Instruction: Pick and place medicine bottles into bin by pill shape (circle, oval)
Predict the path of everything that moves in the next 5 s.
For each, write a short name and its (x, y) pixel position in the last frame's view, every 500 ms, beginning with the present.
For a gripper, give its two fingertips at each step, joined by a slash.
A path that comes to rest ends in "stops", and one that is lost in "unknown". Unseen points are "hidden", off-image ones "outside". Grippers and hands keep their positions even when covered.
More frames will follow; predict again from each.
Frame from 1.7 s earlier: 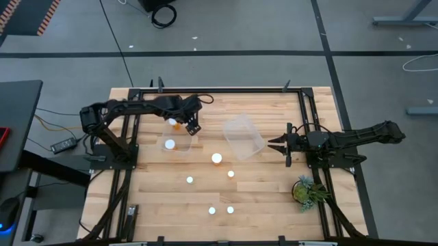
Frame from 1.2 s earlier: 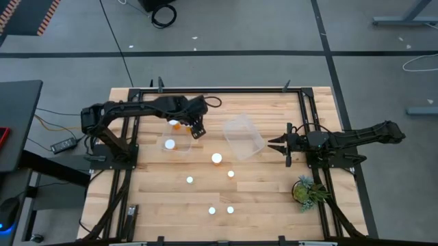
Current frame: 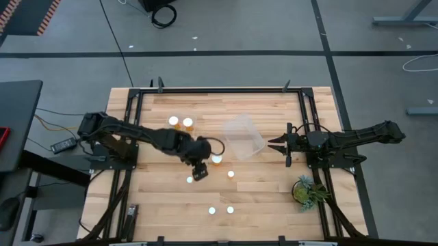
robot's left gripper: (201, 161)/(205, 170) (179, 174)/(184, 184) (178, 180)/(184, 190) (183, 178)/(190, 186) (187, 179)/(191, 185) (192, 178)/(194, 182) (199, 175)/(201, 179) (216, 167)/(218, 171) (229, 150)/(231, 154) (237, 135)/(239, 140) (246, 124)/(247, 128)

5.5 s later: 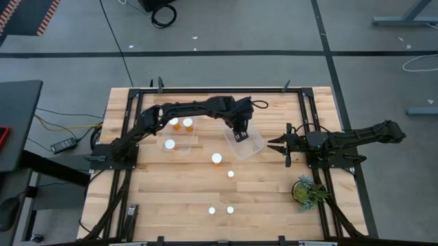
robot's left gripper: (241, 126)/(242, 130) (234, 132)/(236, 136) (230, 130)/(231, 135) (228, 130)/(230, 136) (231, 128)/(233, 136) (237, 141)/(236, 149) (237, 159)/(235, 169) (236, 166)/(233, 177) (232, 169)/(229, 180) (233, 171)/(231, 178) (234, 171)/(232, 175)

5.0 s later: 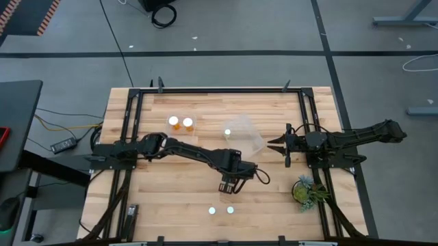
robot's left gripper: (234, 171)/(232, 175) (235, 159)/(234, 163) (231, 143)/(230, 148) (239, 129)/(239, 134) (241, 118)/(242, 123) (246, 118)/(248, 122) (243, 120)/(245, 124) (243, 123)/(245, 127) (241, 123)/(244, 128) (243, 120)/(246, 128) (239, 126)/(241, 133)

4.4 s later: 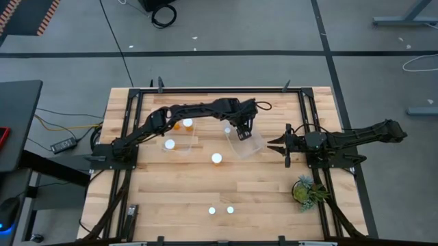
robot's left gripper: (242, 120)/(245, 128) (240, 122)/(243, 129) (235, 148)/(235, 156) (232, 178)/(231, 187) (212, 193)/(213, 204) (205, 202)/(207, 215) (209, 206)/(212, 219) (211, 206)/(213, 215) (208, 207)/(210, 213) (212, 189)/(213, 195) (222, 166)/(224, 171)

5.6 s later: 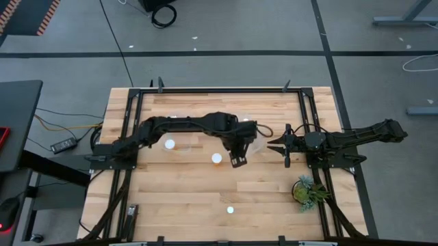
robot's left gripper: (237, 150)/(239, 155) (241, 133)/(243, 138) (248, 133)/(250, 137) (247, 136)/(249, 140) (245, 137)/(247, 142) (244, 138)/(246, 144) (244, 138)/(246, 146) (240, 137)/(243, 146) stops

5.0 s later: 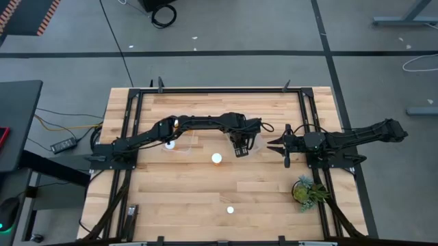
small green bottle with white cap: hidden hidden hidden hidden hidden hidden (283, 107) (283, 97) (286, 96) (289, 101) (289, 105)
robot's left gripper: (239, 141)/(240, 144) (241, 136)/(242, 140) (243, 132)/(242, 136) (242, 142)/(240, 147) (243, 150)/(240, 154) (270, 141)/(268, 146) (290, 111)/(290, 117) (288, 93)/(289, 99) (290, 89)/(290, 95) (293, 103)/(292, 110) (292, 101)/(290, 107)
robot's right gripper: (267, 147)/(267, 143) (267, 147)/(267, 143) (267, 147)/(267, 143) (267, 147)/(267, 143) (267, 143)/(267, 140) (267, 140)/(267, 137) (273, 121)/(275, 117) (280, 114)/(283, 110) (289, 110)/(293, 103) (277, 109)/(284, 96) (271, 110)/(277, 99)

